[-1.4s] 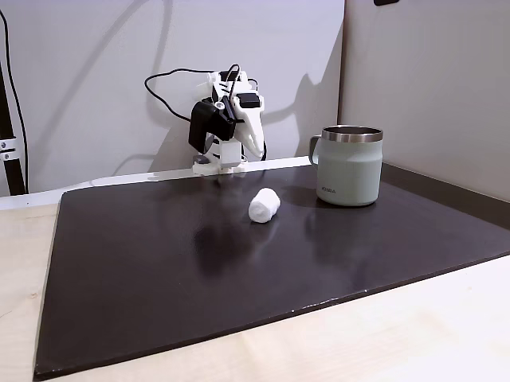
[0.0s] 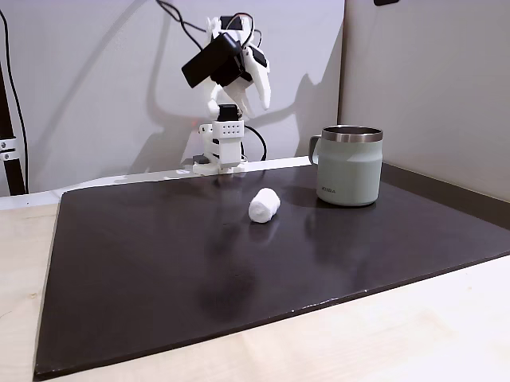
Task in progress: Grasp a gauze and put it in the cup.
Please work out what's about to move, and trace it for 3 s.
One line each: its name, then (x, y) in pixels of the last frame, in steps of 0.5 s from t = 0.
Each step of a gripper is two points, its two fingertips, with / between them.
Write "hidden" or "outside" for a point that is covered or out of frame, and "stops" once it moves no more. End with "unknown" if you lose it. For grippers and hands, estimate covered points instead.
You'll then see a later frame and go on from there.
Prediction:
white gauze roll: (265, 205) (265, 205) (260, 204) (255, 203) (260, 150) (328, 75) (349, 105)
white robot gripper: (251, 118)/(266, 109) (230, 166)/(261, 158) (236, 183)/(264, 177) (242, 199)/(266, 197) (250, 156)/(273, 156) (316, 83)/(339, 78) (339, 111)/(360, 107)

